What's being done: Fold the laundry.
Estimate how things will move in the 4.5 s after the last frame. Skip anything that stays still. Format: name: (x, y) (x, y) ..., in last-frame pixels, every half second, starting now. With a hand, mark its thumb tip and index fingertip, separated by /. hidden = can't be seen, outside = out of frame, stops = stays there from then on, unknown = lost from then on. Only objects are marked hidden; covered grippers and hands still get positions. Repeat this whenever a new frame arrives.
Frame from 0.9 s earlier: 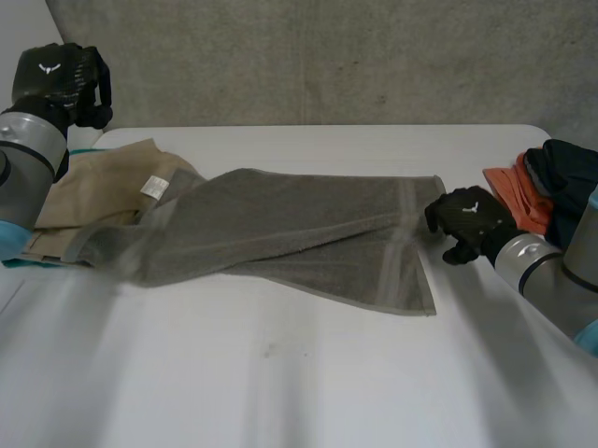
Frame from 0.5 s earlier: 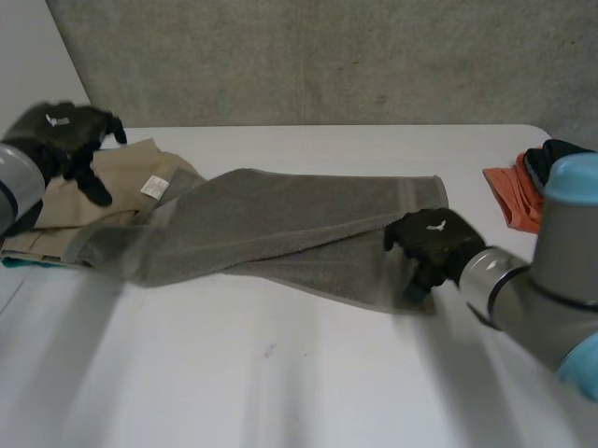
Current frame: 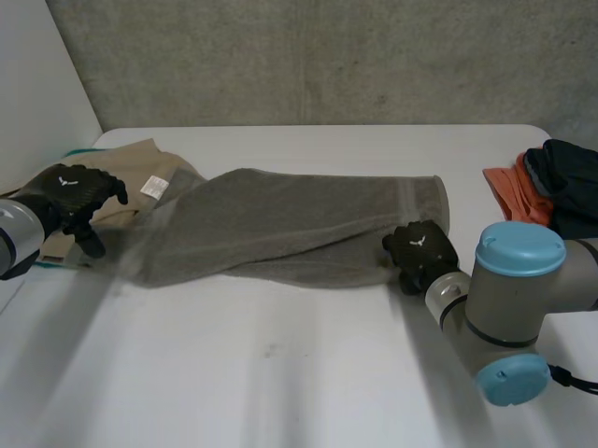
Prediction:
gray towel: (275, 229) (282, 218) (294, 225) (306, 231) (307, 232) (319, 216) (312, 265) (312, 99) (314, 144) (330, 292)
left robot hand: (98, 253)/(124, 202) (134, 290)/(149, 273) (140, 291)/(160, 265) (147, 291)/(171, 258) (170, 263)/(192, 235) (136, 222)/(149, 207) (124, 254)/(138, 241) outside (124, 183)/(138, 168) (114, 357)/(138, 344)
right robot hand: (407, 289)/(394, 262) (445, 168)/(437, 150) (455, 186)/(448, 168) (464, 203)/(459, 187) (459, 213)/(452, 196) (505, 199)/(497, 182) (502, 245)/(487, 230) outside (513, 159)/(501, 141) (541, 342)/(519, 327)

